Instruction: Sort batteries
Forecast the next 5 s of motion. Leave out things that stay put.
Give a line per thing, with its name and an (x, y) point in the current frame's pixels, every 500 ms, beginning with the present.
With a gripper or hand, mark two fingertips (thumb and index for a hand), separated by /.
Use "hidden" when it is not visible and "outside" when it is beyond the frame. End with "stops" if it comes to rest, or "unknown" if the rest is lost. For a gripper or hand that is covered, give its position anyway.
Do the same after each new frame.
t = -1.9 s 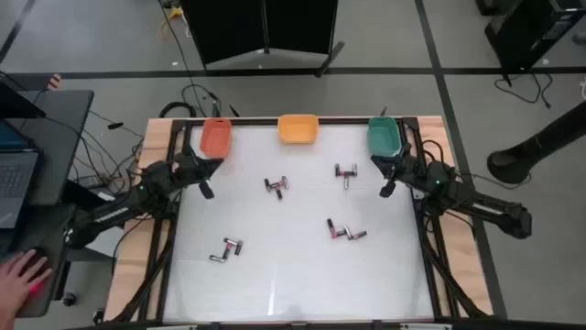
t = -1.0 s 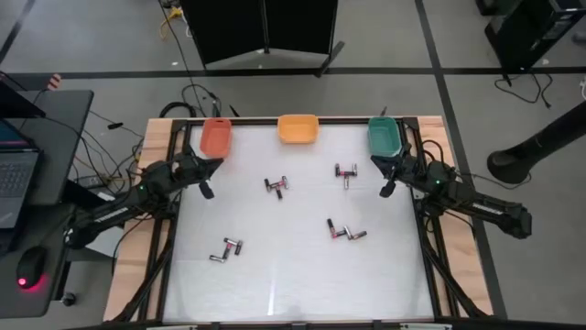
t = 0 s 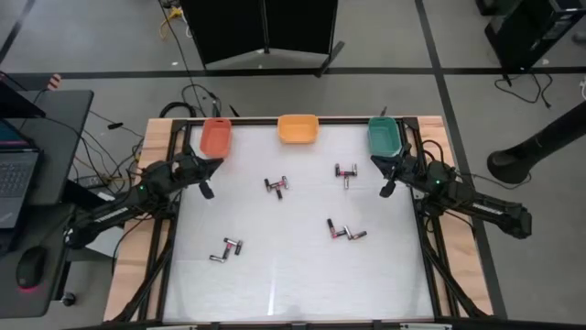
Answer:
robot's right gripper: (371, 158)/(372, 156) (371, 158)/(372, 156) (371, 158)/(372, 156) (371, 158)/(372, 156) (379, 149)/(380, 148) (365, 153)/(365, 153) (346, 146)/(346, 145) (335, 148)/(335, 147) (330, 149)/(331, 148) (335, 158)/(337, 157) (338, 160)/(340, 159)

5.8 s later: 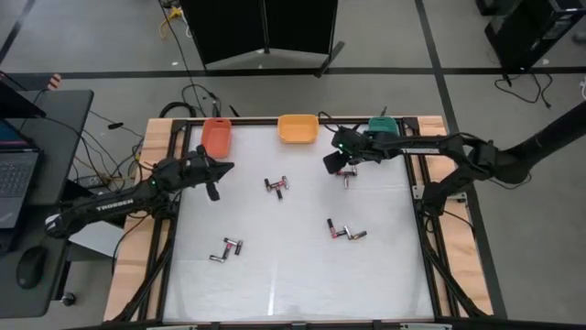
black and red battery: (346, 173) (347, 173) (347, 172) (348, 169) (349, 163) (349, 157) (350, 152) (350, 147) (351, 142) (351, 139) (351, 134)
black and silver battery: (354, 170) (354, 170) (354, 170) (362, 167) (373, 162) (377, 159) stops
hand on the right: outside outside outside outside outside (330, 321)/(333, 306) (324, 316)/(328, 302) (322, 312)/(327, 298) (325, 310)/(331, 296) (326, 308)/(333, 294) (314, 320)/(321, 310)
robot's right gripper: (334, 161)/(343, 157) (332, 168)/(341, 164) (332, 171)/(338, 167) (331, 169)/(333, 167) (309, 150)/(311, 148) (303, 122)/(304, 120) (292, 129)/(293, 126) (294, 130)/(296, 127) (296, 133)/(297, 130) (297, 133)/(299, 130) (288, 135)/(289, 131)

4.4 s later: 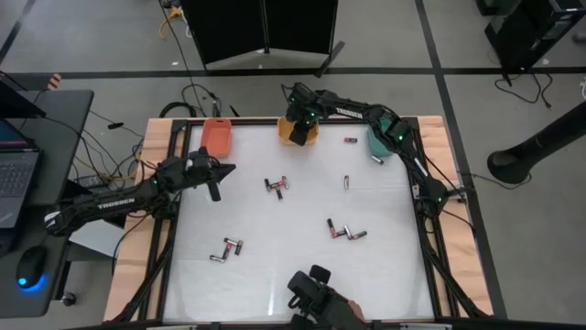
black and red battery: (351, 140) (351, 135) (351, 132) hidden hidden (351, 126) stops
hand on the right: (327, 309)/(334, 295) (317, 316)/(324, 304) (309, 328)/(314, 322) outside outside outside outside outside outside outside outside
robot's left gripper: (236, 167)/(236, 167) (236, 167)/(237, 168) (237, 174)/(237, 174) (238, 179)/(238, 180) (238, 178)/(238, 178) (241, 178)/(241, 179) (250, 181)/(250, 182) (241, 205)/(241, 206) (217, 239)/(217, 239) (215, 257)/(214, 262) (212, 253)/(212, 264)
robot's right gripper: (297, 134)/(298, 131) (290, 131)/(292, 126) (275, 147)/(275, 147) (267, 162)/(267, 162) (296, 170)/(296, 170) (322, 161)/(323, 160) (335, 151)/(335, 150) (332, 157)/(332, 156) (331, 158)/(332, 158) (332, 160)/(333, 159) (332, 165)/(332, 164)

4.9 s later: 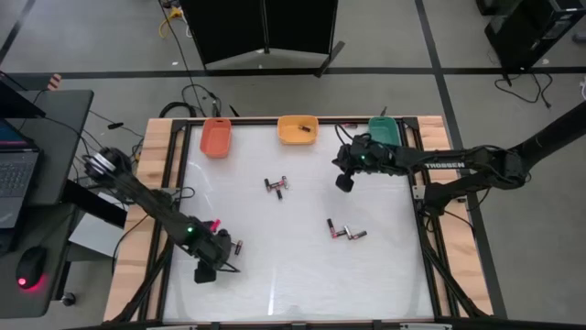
black and silver battery: hidden hidden hidden hidden hidden hidden hidden hidden hidden (272, 237) (292, 190)
black and silver battery: (230, 242) (230, 242) (230, 242) (230, 242) (230, 242) (232, 237) (236, 231) (239, 224) (245, 212) (250, 201) hidden
robot's left gripper: (213, 254)/(213, 265) (211, 253)/(211, 261) (208, 261)/(208, 263) (207, 268)/(206, 272) (215, 255)/(211, 263) (223, 253)/(219, 261) (220, 255)/(216, 262) (217, 266)/(215, 269) (235, 266)/(234, 269) (276, 235)/(275, 238) (293, 187)/(293, 190)
robot's right gripper: (332, 164)/(332, 163) (331, 166)/(332, 166) (331, 166)/(332, 166) (331, 166)/(332, 166) (331, 166)/(332, 166) (331, 167)/(332, 166) (332, 167)/(332, 166) (332, 167)/(332, 166) (333, 172)/(333, 171) (325, 182)/(325, 181) (316, 177)/(316, 174)

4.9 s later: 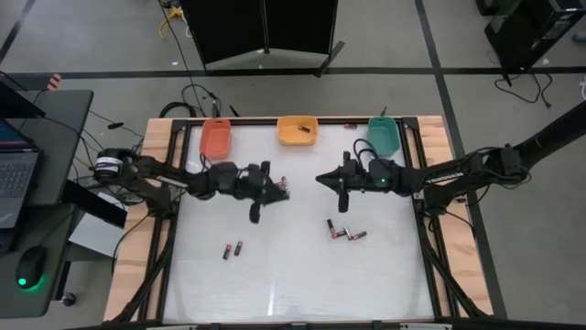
black and silver battery: (288, 194) (305, 171) (314, 169) (318, 167) (318, 160) hidden hidden hidden hidden (373, 140) (373, 140)
robot's left gripper: (290, 194)/(290, 196) (307, 172)/(307, 175) (318, 171)/(317, 173) (318, 170)/(318, 172) (318, 165)/(318, 172) (315, 166)/(315, 174) (306, 163)/(307, 171) (296, 163)/(296, 171) stops
robot's right gripper: (316, 179)/(316, 177) (315, 171)/(316, 163) (314, 168)/(317, 159) (315, 168)/(315, 164) (316, 161)/(317, 158) (330, 139)/(332, 137) (369, 130)/(372, 128) (373, 138)/(376, 137) (371, 139)/(375, 137) (375, 136)/(379, 134) (347, 123)/(349, 119)

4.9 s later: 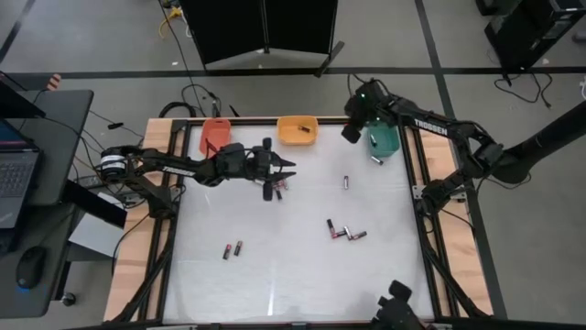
black and red battery: hidden hidden hidden hidden hidden (323, 130) (309, 149) (307, 154) stops
robot's left gripper: (296, 165)/(296, 173) (296, 168)/(296, 176) (296, 169)/(296, 177) (296, 169)/(295, 177) (296, 166)/(296, 174) (294, 153)/(295, 161) (293, 149)/(294, 158) (300, 147)/(300, 160) (309, 149)/(308, 162) (309, 151)/(309, 160) (309, 153)/(309, 157)
robot's right gripper: (347, 122)/(349, 118) (349, 133)/(350, 128) (352, 132)/(354, 126) (352, 135)/(353, 132) (348, 134)/(349, 132) (318, 132)/(319, 130) (308, 155)/(308, 152) stops

